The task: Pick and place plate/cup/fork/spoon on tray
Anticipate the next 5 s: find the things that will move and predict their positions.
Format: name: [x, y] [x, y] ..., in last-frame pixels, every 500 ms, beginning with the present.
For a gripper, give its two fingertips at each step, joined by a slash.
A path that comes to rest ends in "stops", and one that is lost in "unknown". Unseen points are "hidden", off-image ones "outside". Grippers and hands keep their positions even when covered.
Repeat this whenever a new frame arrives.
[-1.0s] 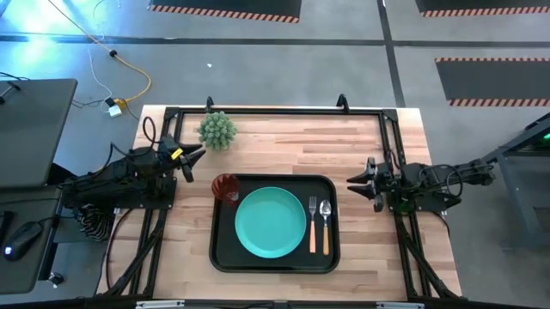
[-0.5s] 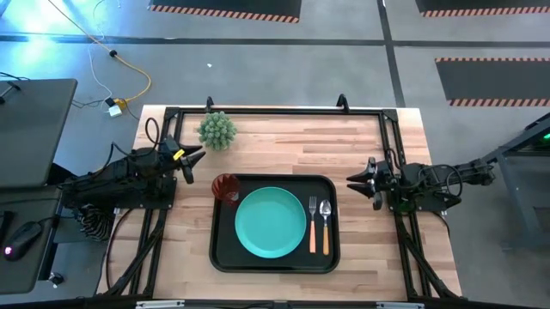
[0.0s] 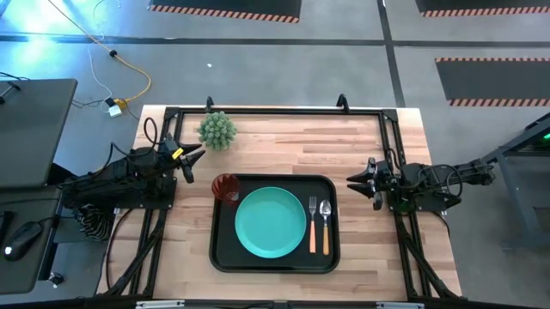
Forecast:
robot's left gripper: [202, 145]/[205, 151] [202, 145]/[205, 150] [200, 143]/[203, 148] [197, 135]/[201, 140] [208, 143]/[211, 149] stops

